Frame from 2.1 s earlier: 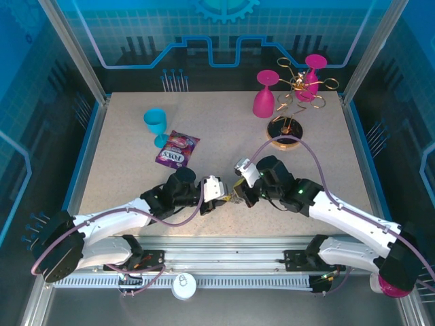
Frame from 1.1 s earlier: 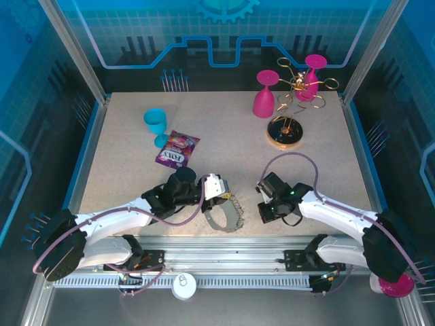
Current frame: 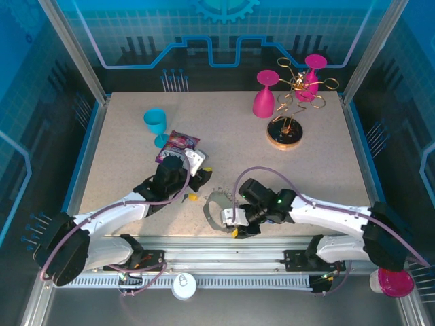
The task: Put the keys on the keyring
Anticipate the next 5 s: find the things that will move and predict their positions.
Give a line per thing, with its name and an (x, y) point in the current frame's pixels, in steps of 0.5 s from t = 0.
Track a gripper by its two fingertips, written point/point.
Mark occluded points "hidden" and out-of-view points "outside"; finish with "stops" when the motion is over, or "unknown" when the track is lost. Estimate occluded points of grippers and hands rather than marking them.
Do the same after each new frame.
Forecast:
metal keyring plate with small rings: (222, 211) (222, 210) (222, 208) (224, 199) (227, 186) (230, 189) (230, 192) (228, 191) stops
robot's left gripper: (204, 163)/(211, 168) (204, 162)/(210, 168) (204, 162)/(210, 168) (211, 166)/(216, 172) (224, 187)/(224, 190) (225, 191)/(225, 199) (224, 192)/(224, 199) (224, 194)/(224, 200) (223, 196)/(223, 201) stops
robot's right gripper: (233, 234)/(232, 227) (230, 233)/(228, 226) (230, 230)/(230, 229) (235, 204)/(235, 204) (235, 196)/(235, 195) (233, 191)/(233, 191) (230, 193)/(230, 192) (230, 196)/(230, 195) (228, 197)/(228, 197) (224, 199)/(224, 198) (229, 196)/(230, 189)

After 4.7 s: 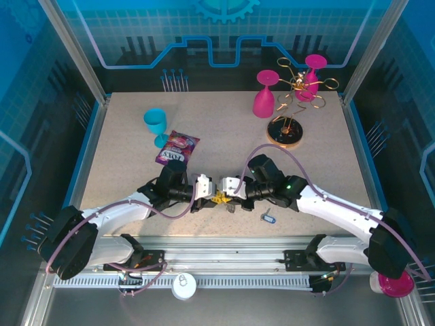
robot's right gripper: (224, 198)/(224, 198) (232, 196)/(233, 190) (228, 201)/(228, 197) (225, 200)/(225, 200) (228, 196)/(228, 195) (228, 198)/(228, 197) (226, 197)/(226, 196) (233, 200)/(233, 194) (229, 196)/(229, 191) (247, 183)/(250, 180) (266, 213)/(273, 213)

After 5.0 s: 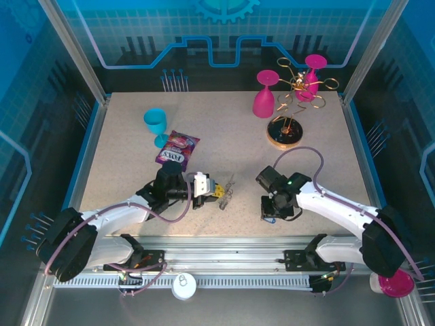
key with blue tag: (268, 217) hidden hidden hidden hidden (235, 204) (234, 202) (232, 201) (231, 200) stops
robot's right gripper: (267, 214)/(273, 215) (261, 219)/(267, 222) (260, 217)/(264, 219) (263, 218)/(264, 218) (253, 202)/(253, 202) (238, 201)/(238, 200) (234, 199)/(234, 199) (231, 197)/(231, 197) (231, 198)/(231, 198) (231, 196)/(231, 196) (231, 194)/(231, 194)

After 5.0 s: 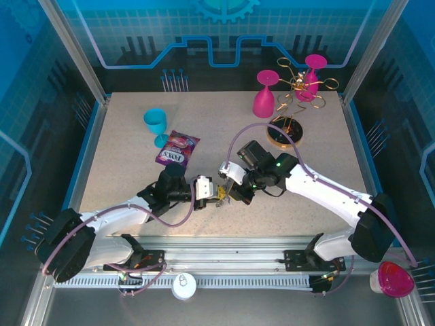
metal keyring plate with small rings: (223, 192) (223, 192) (224, 192) (226, 194) (228, 198) (228, 199) (228, 198) (228, 199) (228, 199) (228, 199) (229, 203)
key with blue tag: (228, 198) (228, 198) (228, 198) (230, 202) (231, 203) (230, 204) (231, 203) (232, 204) stops
robot's left gripper: (225, 195)/(225, 195) (225, 195)/(225, 195) (224, 195)/(224, 195) (228, 197)/(228, 197) (230, 196)/(230, 196) (230, 198)/(230, 198) (230, 192)/(230, 198) (228, 198)/(228, 203) (229, 198)/(229, 204) (230, 199)/(230, 199) (230, 200)/(230, 200)
robot's right gripper: (231, 194)/(231, 194) (231, 194)/(231, 194) (230, 194)/(231, 193) (238, 190)/(242, 183) (237, 198)/(237, 194) (232, 198)/(232, 198) (233, 197)/(233, 197) (231, 200)/(231, 200) (232, 197)/(232, 197) (233, 198)/(234, 193) (237, 202)/(237, 195)

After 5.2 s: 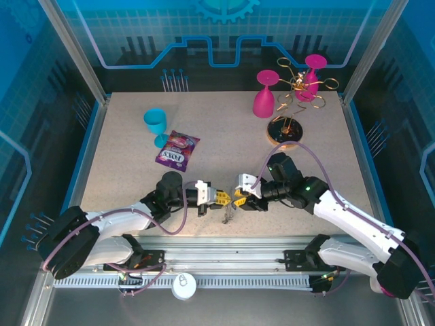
robot's right gripper: (236, 203)/(236, 196) (232, 200)/(232, 200) (235, 200)/(235, 199) (231, 200)/(231, 200) (234, 199)/(234, 192) (231, 198)/(231, 193) (233, 199)/(233, 199) (232, 200)/(232, 199) (238, 194)/(238, 188) (240, 202)/(240, 195) (235, 200)/(236, 194)

